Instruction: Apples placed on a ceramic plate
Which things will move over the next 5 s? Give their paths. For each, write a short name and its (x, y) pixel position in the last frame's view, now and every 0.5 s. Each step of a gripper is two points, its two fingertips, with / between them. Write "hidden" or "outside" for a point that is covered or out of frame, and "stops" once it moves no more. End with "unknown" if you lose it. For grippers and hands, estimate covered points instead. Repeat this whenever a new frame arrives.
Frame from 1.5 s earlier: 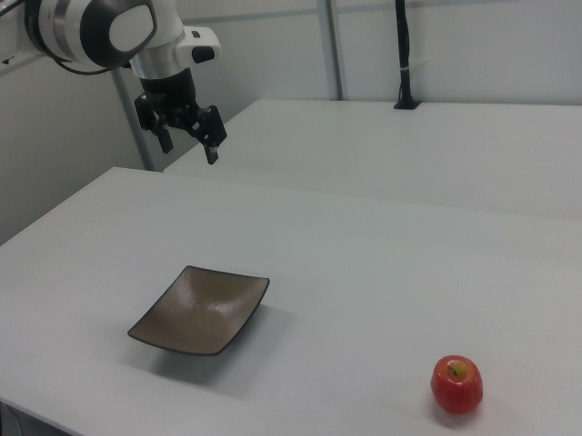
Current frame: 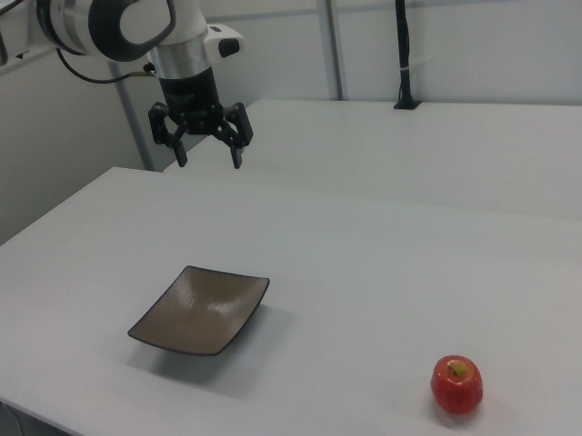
red apple: (457, 385) (457, 385) (457, 385) (457, 385) (457, 385) (457, 385) (457, 385) (451, 376) (442, 361) (415, 337) (331, 283)
black two-finger gripper: (183, 165)/(237, 167) (240, 186)/(300, 186) (302, 212)/(367, 209) (356, 253)/(421, 249) (382, 300)/(447, 297) (409, 348)/(473, 346) (422, 382)/(486, 377) (420, 381)/(480, 375) (414, 368)/(470, 363) (389, 345)/(441, 341) (306, 289)/(355, 288)

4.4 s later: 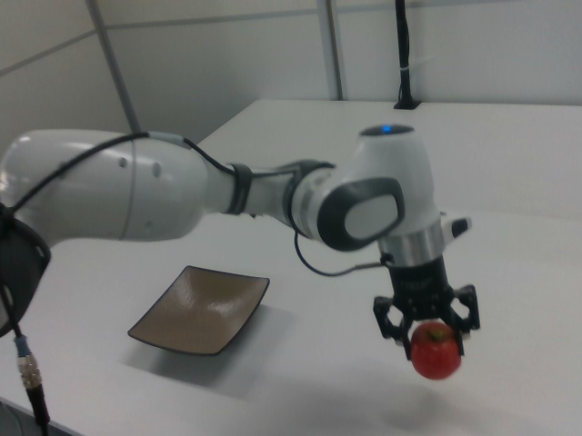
red apple: (436, 351) (352, 296) (268, 242) (210, 224) (192, 261) (192, 286) (200, 304) stops
black two-finger gripper: (409, 359)/(462, 354) (327, 303)/(377, 301) (244, 247)/(291, 248) (187, 228)/(231, 230) (171, 264)/(211, 266) (173, 288)/(211, 289) (181, 304)/(218, 306) (178, 286)/(218, 287) (174, 268)/(218, 267) (171, 243)/(217, 243) (169, 197)/(215, 205)

